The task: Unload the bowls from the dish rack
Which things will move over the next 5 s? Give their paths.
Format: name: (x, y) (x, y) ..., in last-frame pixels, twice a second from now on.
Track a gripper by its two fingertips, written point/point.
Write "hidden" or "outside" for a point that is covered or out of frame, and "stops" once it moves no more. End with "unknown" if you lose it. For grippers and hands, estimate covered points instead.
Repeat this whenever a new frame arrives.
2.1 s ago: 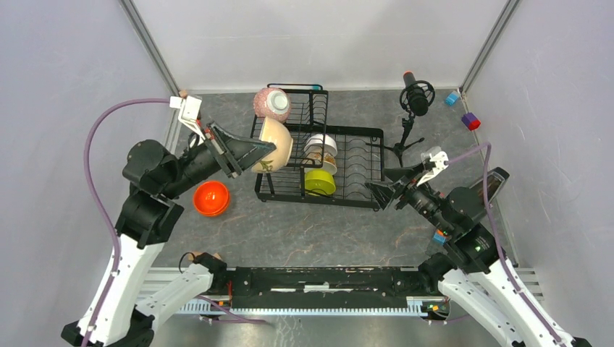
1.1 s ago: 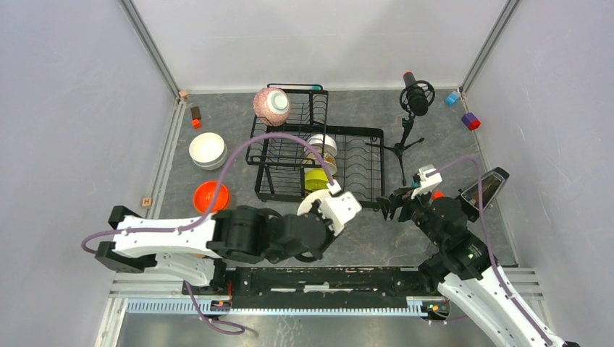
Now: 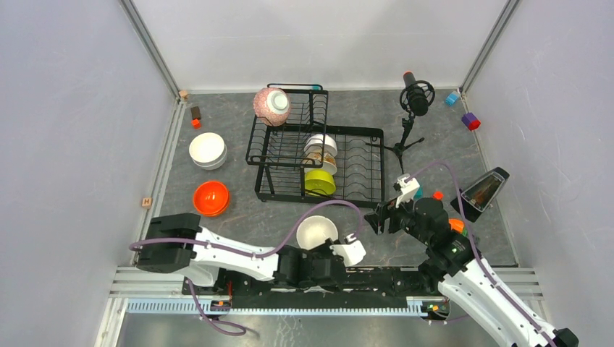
cream bowl: (317, 235) (318, 237) (318, 236) (318, 236) (319, 236) (319, 236) (324, 234) (348, 224) (372, 217) (397, 206) (417, 182)
robot's left gripper: (330, 248)/(331, 250) (331, 250)/(332, 252) (325, 244)/(338, 263) (291, 234)/(315, 242) (279, 242)/(302, 244) (276, 242)/(298, 243) (274, 241)/(296, 242) (275, 241)/(296, 242) (277, 239)/(298, 240) (287, 235)/(310, 240) (303, 232)/(327, 241)
robot's right gripper: (365, 216)/(382, 207) (361, 221)/(377, 211) (360, 223)/(375, 214) (348, 227)/(361, 216) (339, 238)/(351, 224) (331, 233)/(344, 222) (331, 233)/(338, 227) (344, 229)/(344, 229) (389, 210)/(389, 210) (419, 207)/(419, 207) (435, 188)/(435, 188)

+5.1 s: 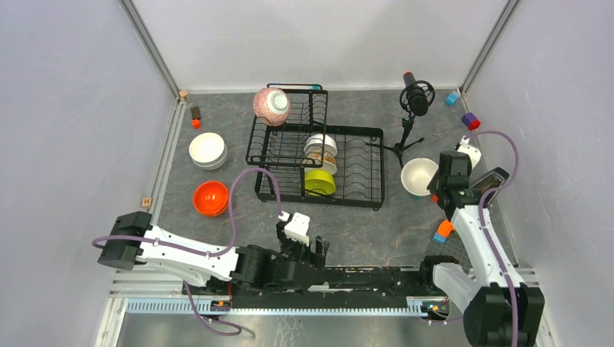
cream bowl: (420, 176) (430, 162) (431, 156) stops
robot's left gripper: (304, 232)/(328, 242) (304, 230)/(328, 240) (304, 227)/(329, 237) (306, 225)/(330, 236) (299, 211)/(325, 224) (279, 152)/(311, 160) (243, 98)/(272, 94) (243, 96)/(258, 84) (251, 96)/(263, 85) (256, 97)/(266, 88) (262, 102)/(269, 94)
robot's right gripper: (440, 184)/(440, 184) (449, 172)/(449, 172) (446, 165)/(446, 165) (440, 161)/(451, 169) (446, 139)/(460, 149) (387, 153)/(399, 153) (338, 152)/(350, 143) (317, 109)/(332, 103) (288, 98)/(302, 95) (282, 99)/(295, 96) (281, 99)/(292, 97)

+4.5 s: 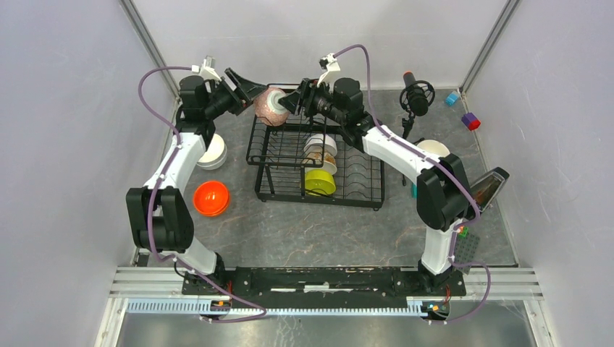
pink bowl with patterned interior: (272, 105) (272, 106) (273, 103) (276, 102) (279, 102) (283, 102) (284, 103) (286, 107) (292, 112) (293, 110) (291, 103)
robot's left gripper: (257, 98)/(266, 88) (262, 102)/(269, 94) (266, 97)/(270, 90) (269, 97)/(271, 93) (274, 96)/(275, 93) (279, 93)/(279, 91) (279, 92)/(279, 90) (282, 95)/(282, 88) (293, 104)/(292, 103) (293, 105)/(293, 105) (289, 94)/(289, 93)
robot's right gripper: (282, 99)/(294, 97) (281, 99)/(292, 98) (284, 98)/(293, 97) (285, 98)/(293, 97) (289, 97)/(296, 96) (294, 95)/(301, 95) (294, 97)/(303, 96) (294, 98)/(302, 97) (293, 98)/(300, 97) (294, 99)/(304, 98) (306, 96)/(318, 92)

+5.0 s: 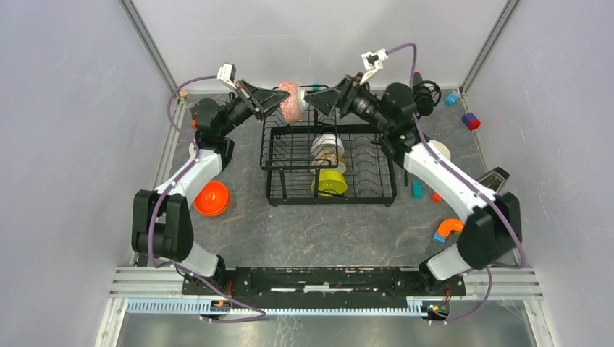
pink bowl with patterned interior: (291, 103) (299, 121) (320, 189) (324, 232) (317, 243) (318, 253) (322, 259) (327, 262) (329, 264) (331, 265) (337, 264)
robot's left gripper: (289, 93)/(289, 93) (292, 112)/(293, 112) (342, 205)/(343, 205) (336, 245)/(337, 246) (322, 269)/(322, 270) (320, 273)/(320, 273) (320, 279)/(319, 279) (324, 281)/(324, 281) (326, 283)/(326, 283) (329, 284)/(328, 285) (331, 260)/(333, 292)
robot's right gripper: (307, 96)/(318, 92) (369, 139)/(382, 122) (388, 181)/(409, 173) (389, 198)/(412, 190) (369, 217)/(386, 205) (355, 237)/(366, 224) (341, 247)/(352, 233) (337, 246)/(346, 235) (340, 251)/(346, 243) (340, 255)/(341, 252) (347, 247)/(347, 247)

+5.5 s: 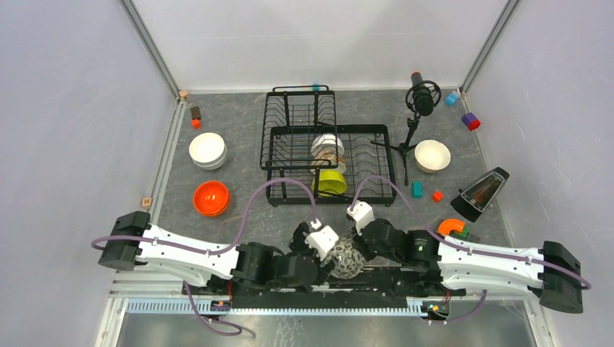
pink bowl with patterned interior: (344, 258) (343, 256) (341, 256) (340, 254) (331, 258) (321, 247) (302, 223) (287, 193) (265, 142) (241, 101) (239, 96)
robot's left gripper: (315, 239)/(334, 261) (311, 247)/(328, 254) (315, 250)/(324, 253) (320, 248)/(320, 248) (314, 249)/(314, 249) (304, 238)/(304, 238) (282, 215)/(282, 215) (269, 186)/(269, 186) (246, 142)/(246, 142) (218, 97)/(218, 97) (232, 105)/(232, 105)
robot's right gripper: (354, 243)/(354, 243) (352, 244)/(352, 244) (349, 244)/(349, 244) (348, 244)/(348, 244) (334, 251)/(350, 238) (340, 240)/(356, 223) (344, 239)/(362, 222) (343, 239)/(361, 222) (341, 241)/(359, 224) (339, 249)/(355, 231) (339, 254)/(356, 237)

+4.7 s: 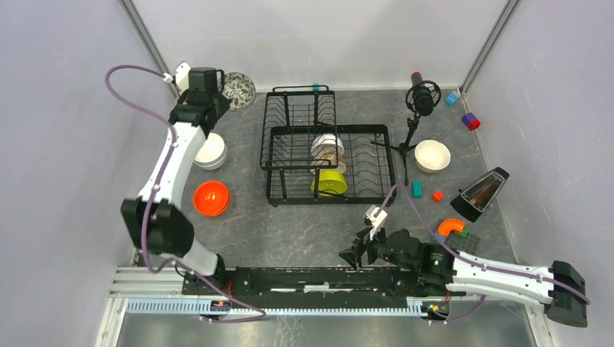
pink bowl with patterned interior: (237, 91) (242, 100) (246, 109) (249, 115) stops
robot's left gripper: (223, 104)/(223, 104) (235, 111)/(235, 111) (239, 120)/(239, 120) (241, 127)/(241, 127) (242, 133)/(242, 132) (239, 128)/(246, 113) (206, 116)/(222, 95) (217, 163)/(236, 148) (233, 189)/(251, 176) (254, 202)/(271, 191) (260, 203)/(273, 194)
robot's right gripper: (339, 253)/(355, 235) (339, 253)/(356, 235) (341, 251)/(358, 234) (341, 250)/(359, 233) (342, 248)/(360, 232) (343, 248)/(361, 232) (347, 229)/(368, 212) (372, 189)/(398, 184) (381, 189)/(403, 192) (387, 185)/(401, 189) (387, 188)/(394, 189)

